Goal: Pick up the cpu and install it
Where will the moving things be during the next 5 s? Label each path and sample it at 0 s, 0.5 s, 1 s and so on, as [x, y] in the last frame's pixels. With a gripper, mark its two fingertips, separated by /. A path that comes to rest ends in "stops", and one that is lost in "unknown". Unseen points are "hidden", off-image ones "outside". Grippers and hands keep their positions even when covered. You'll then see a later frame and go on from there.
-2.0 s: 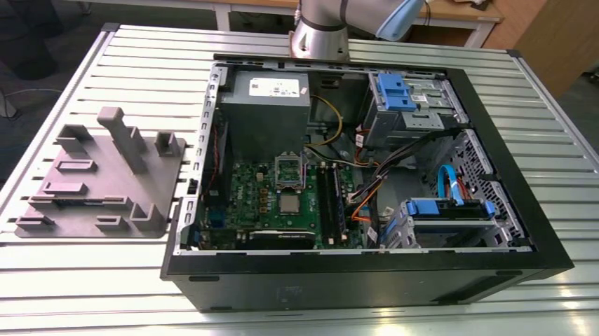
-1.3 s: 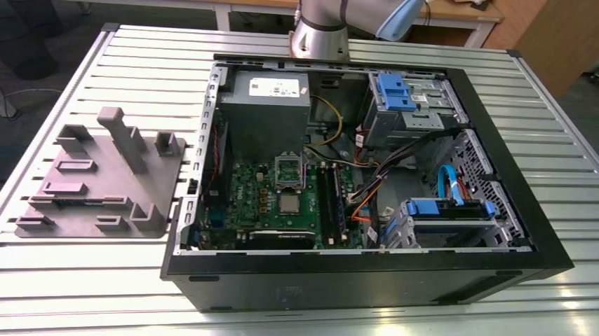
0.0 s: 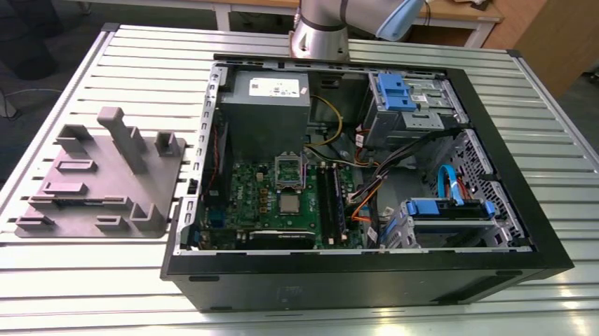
gripper: outside outside outside outside outside outside outside [312, 6]/[312, 6] [312, 14]/[312, 14] [312, 22]/[312, 22] [311, 28]/[311, 28]

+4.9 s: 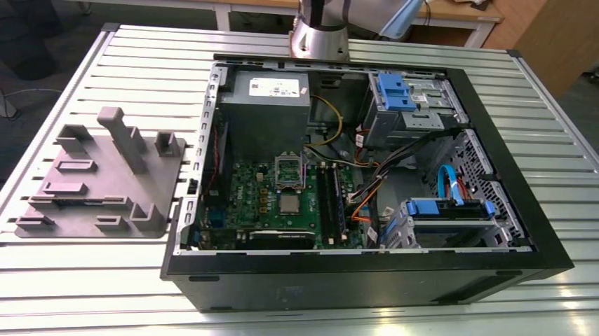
gripper: [311, 28]/[311, 28] [311, 31]/[311, 31] [311, 34]/[311, 34] [311, 37]/[310, 37] [310, 41]/[310, 41] [310, 45]/[309, 45] [309, 57]/[308, 57] [308, 61]/[308, 61] [309, 65]/[309, 65] [310, 71]/[310, 71] [311, 77]/[311, 78]

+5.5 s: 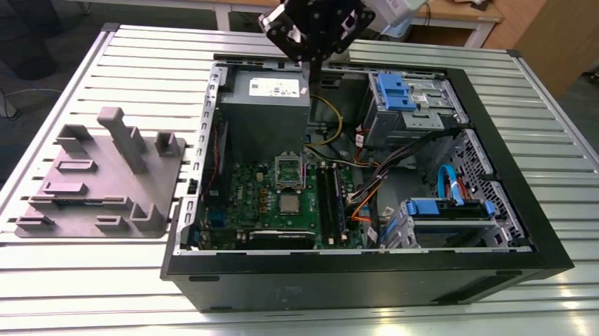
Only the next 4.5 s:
gripper: [312, 85]/[311, 85] [312, 93]/[312, 93] [313, 98]/[312, 99] stops

